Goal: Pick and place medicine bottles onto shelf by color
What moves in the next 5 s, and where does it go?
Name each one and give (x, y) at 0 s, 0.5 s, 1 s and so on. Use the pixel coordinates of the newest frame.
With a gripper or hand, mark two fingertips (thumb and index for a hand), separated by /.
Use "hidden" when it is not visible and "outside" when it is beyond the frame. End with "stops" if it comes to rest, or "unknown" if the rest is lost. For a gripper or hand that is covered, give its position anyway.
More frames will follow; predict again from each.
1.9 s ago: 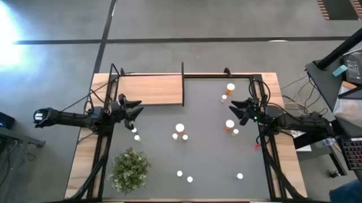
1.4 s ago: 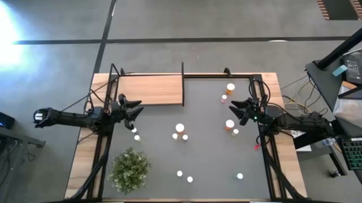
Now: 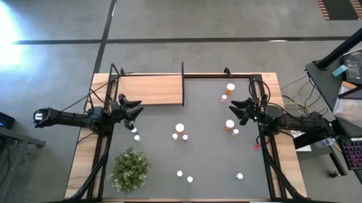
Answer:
robot's left gripper: (145, 104)/(147, 110) (145, 104)/(147, 110) (145, 104)/(147, 110) (145, 104)/(147, 110) (145, 104)/(147, 110) (145, 104)/(147, 110) (139, 98)/(141, 104) (141, 92)/(143, 97) (143, 93)/(147, 97) (147, 98)/(151, 101) (144, 109)/(150, 110)

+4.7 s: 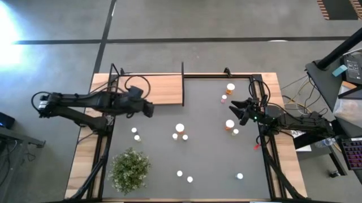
white-capped purple bottle: (135, 131) (135, 131) (135, 131) (135, 131) (135, 131) (135, 131) (135, 131) (135, 131) (136, 129) (137, 119) (136, 107)
robot's left gripper: (147, 101)/(152, 103) (141, 115)/(147, 115) (134, 124)/(141, 122) (130, 128)/(138, 126) (130, 133)/(140, 128) (129, 135)/(139, 130) (131, 135)/(138, 131) (133, 133)/(137, 131) (135, 132)/(138, 130) (137, 121)/(141, 120) (136, 107)/(139, 107)

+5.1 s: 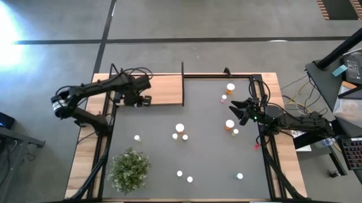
robot's left gripper: (135, 106)/(139, 106) (136, 95)/(139, 97) (135, 87)/(137, 89) (130, 82)/(132, 84) stops

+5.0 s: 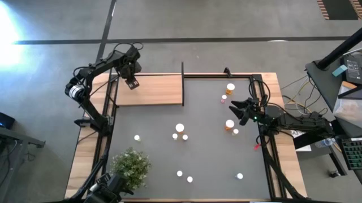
robot's left gripper: (129, 80)/(130, 82) (129, 80)/(130, 83) (129, 80)/(131, 82) (128, 79)/(131, 83) (128, 78)/(131, 83) (129, 75)/(132, 80) (135, 72)/(138, 76) (139, 80)/(145, 82) (140, 91)/(146, 94) (140, 108)/(146, 111) (134, 128)/(141, 129)

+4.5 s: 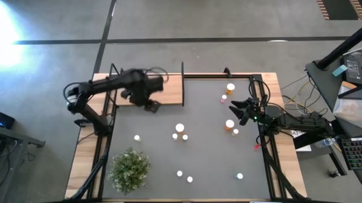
white-capped yellow bottle: (137, 139) (137, 139) (137, 139) (137, 139) (137, 139) (137, 139) (140, 137) (144, 132) (147, 117) (145, 98) hidden
robot's left gripper: (140, 108)/(146, 111) (134, 128)/(141, 129) (134, 137)/(142, 137) (134, 141)/(141, 140) (133, 139)/(140, 138) (133, 139)/(140, 138) (135, 138)/(139, 138) (143, 132)/(147, 131) (144, 116)/(148, 116) (140, 96)/(143, 98) (140, 89)/(143, 91)

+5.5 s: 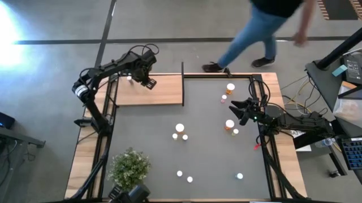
passerby's hand: (292, 38)/(295, 46) (156, 18)/(154, 25) (93, 47)/(92, 58) (45, 107)/(49, 114) outside outside outside outside outside outside outside
robot's left gripper: (141, 82)/(144, 84) (143, 80)/(145, 82) (140, 79)/(143, 80) (141, 79)/(143, 81) (141, 79)/(144, 80) (140, 78)/(145, 81) (140, 75)/(146, 77) (146, 62)/(152, 65) (148, 60)/(153, 65) (136, 72)/(141, 76) (133, 71)/(138, 75)

